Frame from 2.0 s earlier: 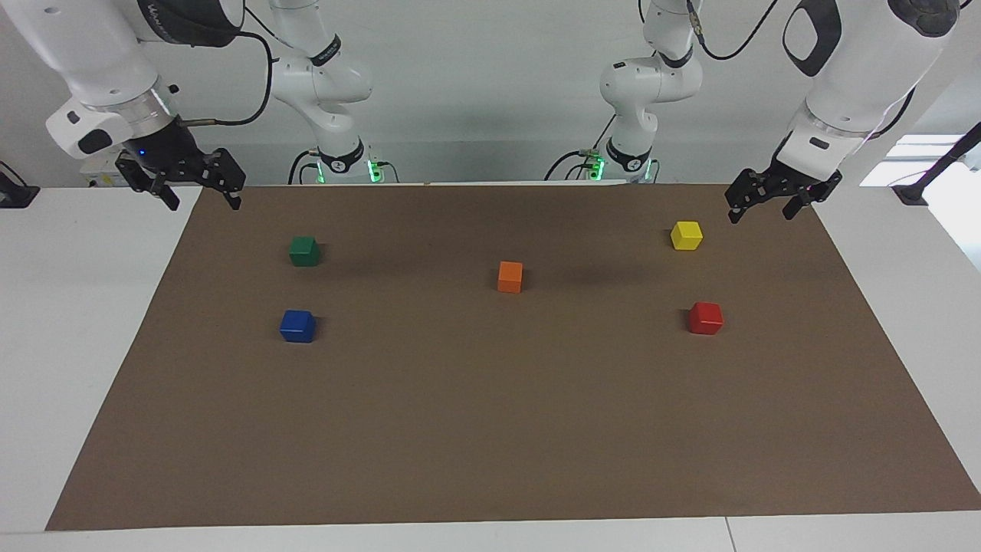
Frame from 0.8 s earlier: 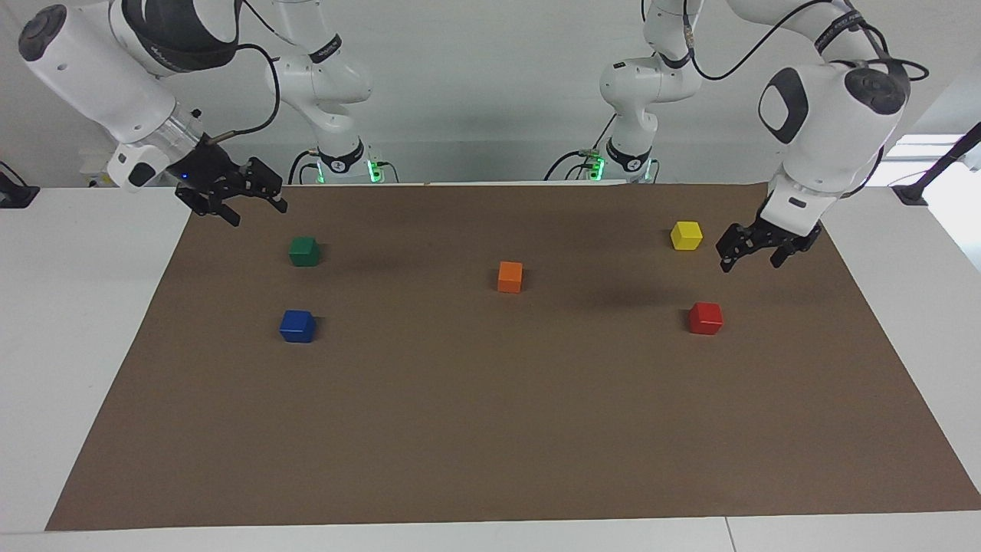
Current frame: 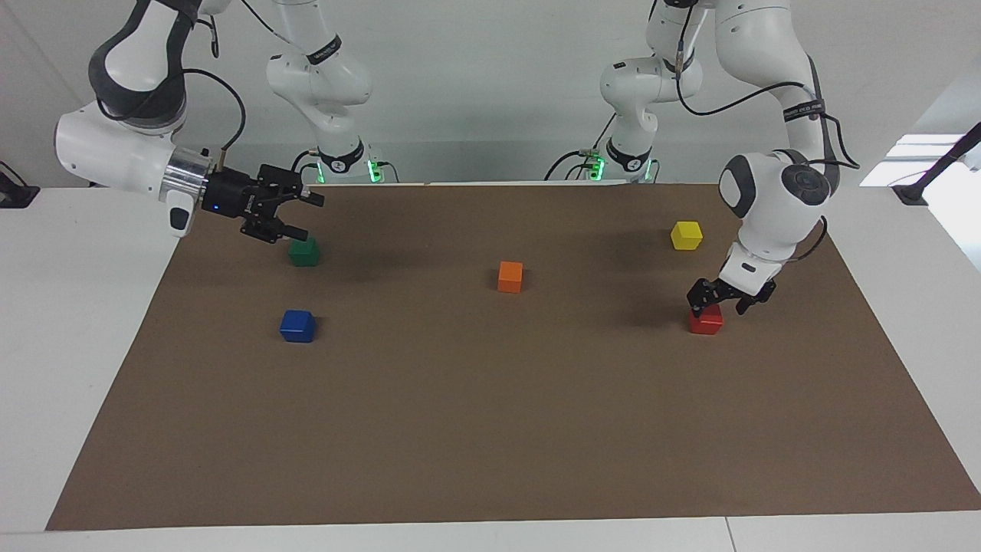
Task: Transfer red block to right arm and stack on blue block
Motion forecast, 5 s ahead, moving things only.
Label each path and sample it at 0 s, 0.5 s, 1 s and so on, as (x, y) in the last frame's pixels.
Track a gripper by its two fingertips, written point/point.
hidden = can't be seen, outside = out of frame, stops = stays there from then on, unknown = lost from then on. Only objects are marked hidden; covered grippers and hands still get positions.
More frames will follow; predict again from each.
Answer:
red block: (705, 317) (705, 317) (700, 294) (659, 245) (583, 194) (513, 173) (487, 171) stops
robot's left gripper: (695, 317)/(735, 314) (688, 323)/(727, 322) (696, 319)/(717, 312) (660, 257)/(673, 241) (584, 214)/(578, 189) (509, 190)/(501, 164) (492, 196)/(485, 172) (496, 197)/(489, 174) (497, 194)/(492, 171) (498, 192)/(492, 169) (577, 199)/(563, 161)
robot's right gripper: (325, 228)/(333, 193) (366, 212)/(353, 173) (392, 187)/(358, 154) (439, 175)/(398, 148) (470, 175)/(429, 152) (492, 193)/(453, 172) (513, 181)/(473, 162) (516, 183)/(478, 164) (517, 182)/(485, 166) (517, 179)/(495, 167) (520, 176)/(497, 163)

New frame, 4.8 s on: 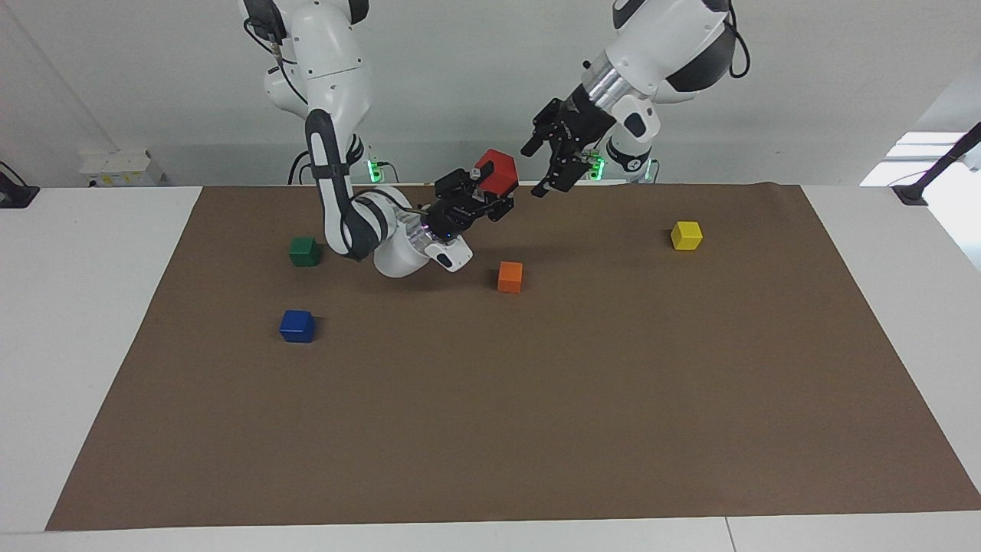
red block: (495, 172) (492, 173) (440, 178) (347, 206) (292, 252) (285, 290) (288, 309) (290, 316) stops
robot's left gripper: (534, 194)/(523, 157) (662, 220)/(656, 191) (708, 242)/(736, 218) (730, 262)/(775, 248) (708, 251)/(753, 239) (705, 244)/(750, 232) (708, 243)/(753, 233) (706, 247)/(751, 239) (705, 247)/(750, 240) (704, 239)/(751, 233) (707, 235)/(754, 229)
robot's right gripper: (517, 178)/(494, 165) (515, 183)/(501, 167) (421, 197)/(426, 179) (332, 222)/(355, 212) (280, 264)/(308, 263) (273, 301)/(299, 306) (275, 317)/(301, 322) (278, 324)/(303, 330) (276, 325)/(305, 332) (270, 321)/(310, 331) (239, 295)/(288, 302)

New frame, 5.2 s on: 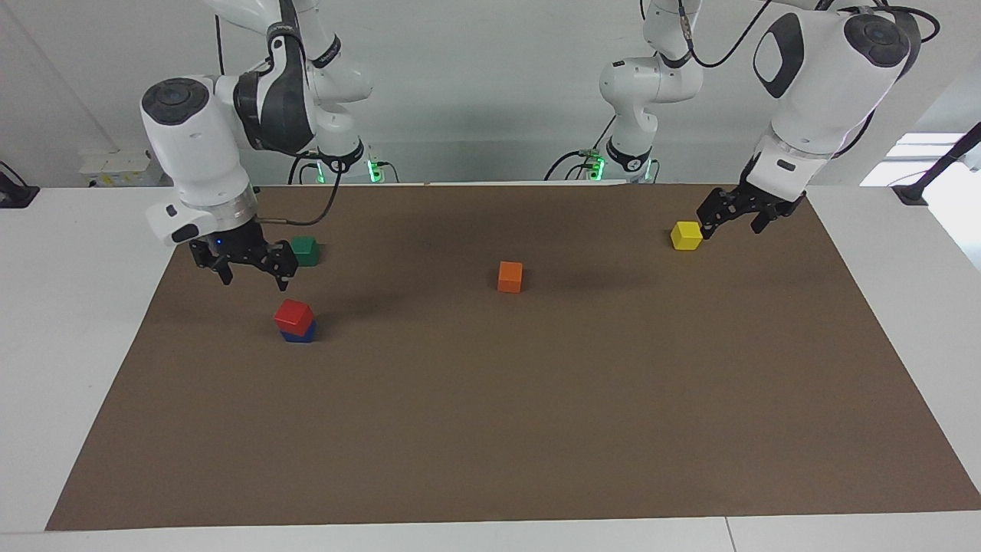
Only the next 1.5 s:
robot's right gripper: (230, 280)/(282, 286) (211, 205)/(266, 205) (186, 186)/(243, 184) (182, 215)/(240, 214)

